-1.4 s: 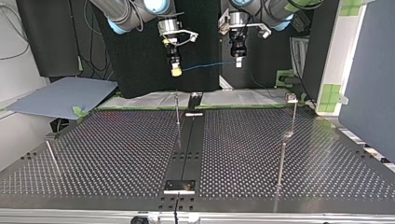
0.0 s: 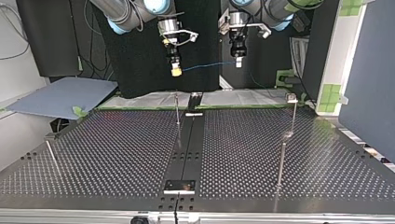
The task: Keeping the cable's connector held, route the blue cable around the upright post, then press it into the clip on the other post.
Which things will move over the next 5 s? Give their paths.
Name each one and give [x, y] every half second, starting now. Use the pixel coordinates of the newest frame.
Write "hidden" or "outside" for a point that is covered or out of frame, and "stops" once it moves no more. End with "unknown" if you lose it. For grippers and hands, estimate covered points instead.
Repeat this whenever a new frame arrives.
blue cable with yellow connector: [219, 63] [219, 63] [219, 63] [219, 63] [219, 63] [220, 62] [221, 61] [221, 61] [220, 61] [221, 63] [224, 72]
robot's left gripper: [238, 65] [238, 65] [238, 65] [238, 65] [238, 65] [240, 64] [240, 64] [240, 64] [240, 64] [240, 62] [246, 70]
robot's right gripper: [176, 71] [176, 71] [176, 71] [176, 71] [176, 71] [179, 67] [180, 64] [180, 64] [179, 63] [176, 67] [180, 82]

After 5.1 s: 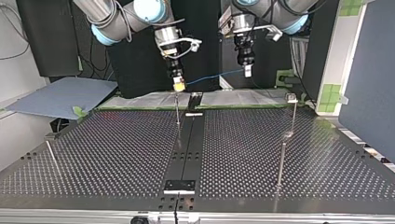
blue cable with yellow connector: [225, 74] [230, 90] [236, 106] [242, 119] [251, 142] [255, 156] [252, 155] [249, 154] [246, 151] [246, 147] [245, 142]
robot's left gripper: [247, 73] [255, 90] [281, 111] [304, 137] [336, 168] [337, 187] [326, 183] [304, 171] [293, 168] [287, 164] [287, 162]
robot's right gripper: [180, 85] [179, 101] [180, 111] [180, 118] [179, 138] [185, 146] [183, 147] [184, 146] [189, 136] [192, 119] [193, 110]

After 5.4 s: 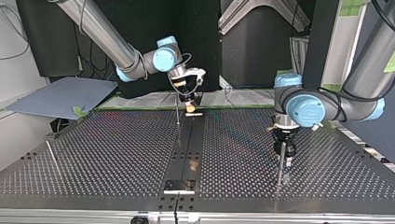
blue cable with yellow connector: [244, 137] [243, 134] [241, 131] [239, 129] [236, 127] [235, 126] [234, 124] [233, 122] [233, 120] [232, 118] [231, 117]
robot's left gripper: [284, 161] [284, 160] [279, 154] [279, 155] [280, 155] [280, 155] [280, 154] [279, 154] [279, 153] [276, 149] [275, 143]
robot's right gripper: [191, 106] [189, 97] [188, 89] [185, 81] [178, 72] [174, 70] [166, 73] [162, 74] [156, 73] [151, 68] [148, 68]

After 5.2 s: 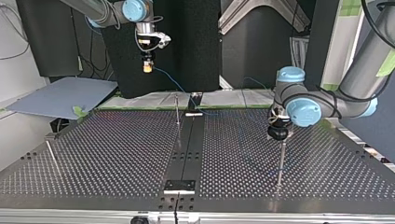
robot's left gripper: [275, 141] [273, 137] [277, 130] [286, 136] [287, 131] [291, 128] [295, 130] [297, 125] [297, 121] [306, 131] [310, 138]

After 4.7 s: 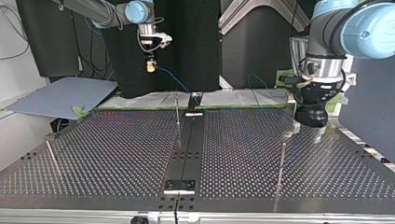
robot's left gripper: [307, 135] [311, 134] [316, 128] [310, 126] [307, 126] [273, 124] [247, 134] [234, 133] [245, 139] [250, 147] [252, 150]

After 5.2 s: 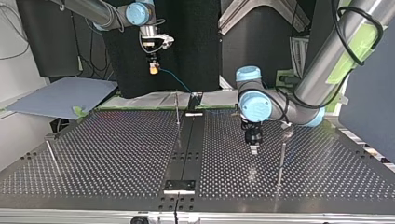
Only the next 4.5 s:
robot's left gripper: [254, 147] [253, 145] [252, 138] [245, 127] [242, 119] [232, 109] [222, 105] [212, 98] [203, 93] [204, 88]

